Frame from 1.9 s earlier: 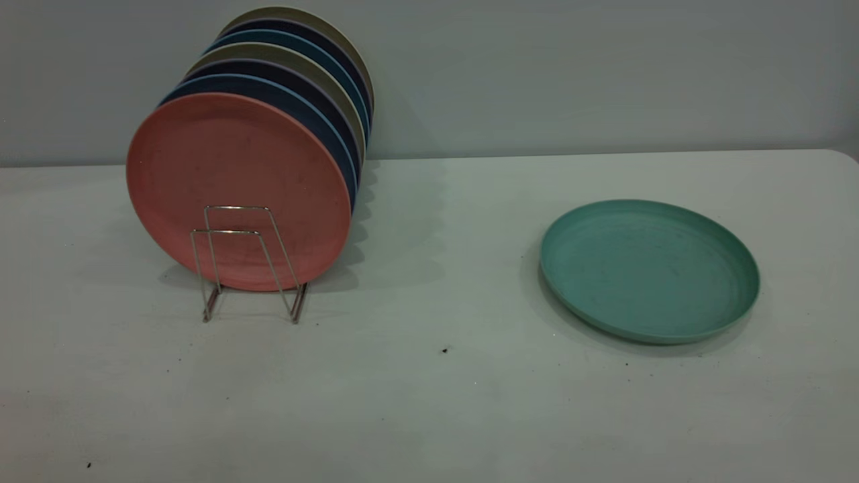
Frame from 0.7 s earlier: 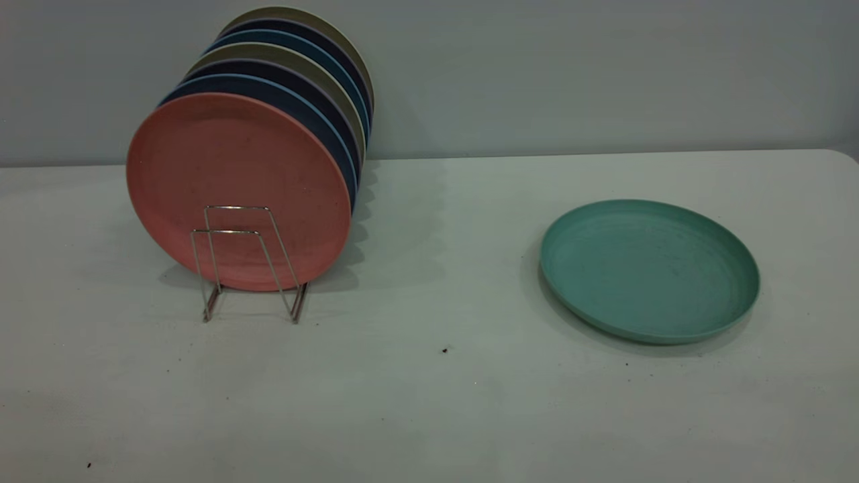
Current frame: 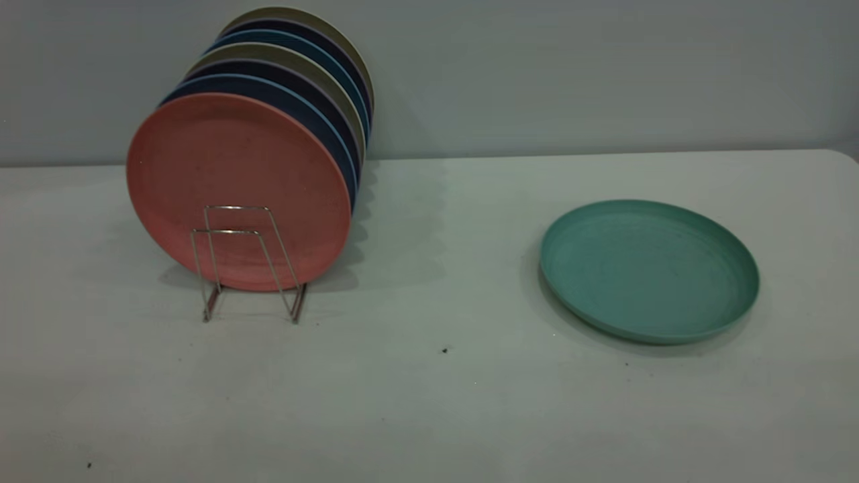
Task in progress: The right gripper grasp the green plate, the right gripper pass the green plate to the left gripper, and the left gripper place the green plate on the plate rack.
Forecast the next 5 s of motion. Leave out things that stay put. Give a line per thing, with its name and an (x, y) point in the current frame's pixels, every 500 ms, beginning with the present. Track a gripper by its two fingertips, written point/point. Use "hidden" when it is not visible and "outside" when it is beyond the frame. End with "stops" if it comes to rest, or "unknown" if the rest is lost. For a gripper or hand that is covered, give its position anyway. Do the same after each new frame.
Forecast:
green plate: (650, 271) (650, 271) (650, 271) (650, 271) (650, 271) (648, 271) (634, 271) (556, 242) (513, 227) (499, 218) (442, 155)
robot's left gripper: outside outside outside/(58, 102) (280, 158)/(323, 156) (380, 202)/(426, 202) (382, 200)/(428, 200) (390, 195)/(438, 188) (401, 192)/(450, 178) (405, 199)/(446, 188) (420, 204)/(429, 201) (395, 137)/(404, 136)
robot's right gripper: outside outside (758, 206)/(815, 224) (720, 233)/(765, 255) (751, 254)/(790, 277) (731, 279)/(759, 298) (721, 289)/(722, 290) (632, 253)/(633, 253) (604, 223)/(605, 223) (582, 214)/(585, 218) (658, 17)/(672, 56)

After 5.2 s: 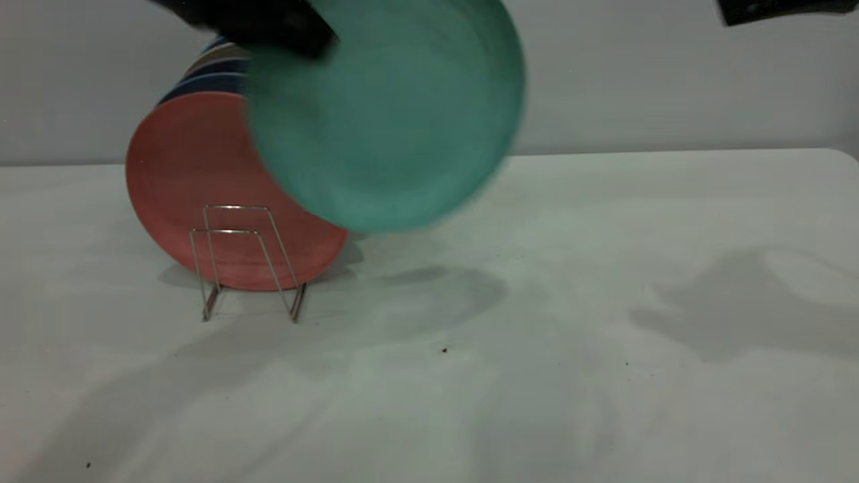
green plate: (385, 97) (172, 51) (138, 87) (151, 111) (159, 127) (175, 151) (196, 181) (209, 206) (211, 202) (223, 213) (223, 216)
robot's left gripper: (322, 41)/(329, 44) outside (84, 4)/(84, 14) (135, 30)/(133, 40) (140, 42)/(138, 52) (161, 77)/(160, 86) (176, 94)/(176, 110) (176, 78)/(177, 118) (184, 68)/(191, 109) (191, 78)/(201, 119) (164, 118)/(171, 156)
robot's right gripper: outside/(724, 8) outside outside outside outside outside outside outside outside outside outside

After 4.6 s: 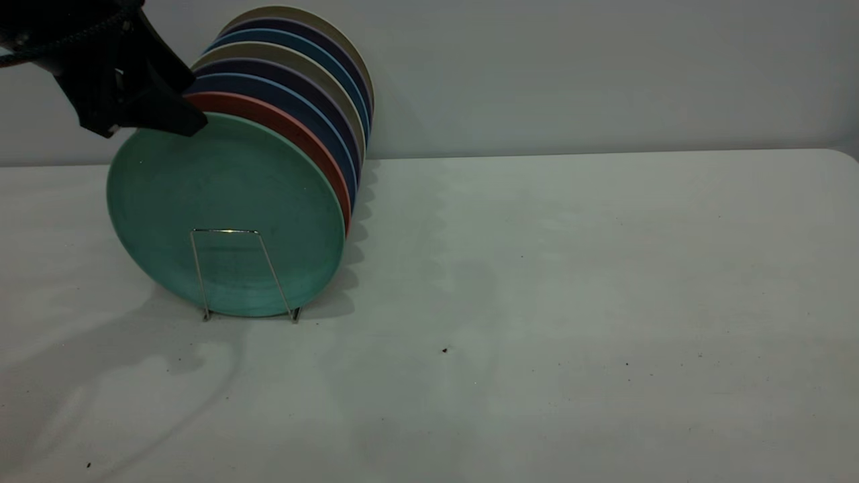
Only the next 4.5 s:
robot's left gripper: (190, 82)/(199, 122) (159, 117)/(165, 154) (143, 71)/(150, 111) outside outside outside outside outside stops

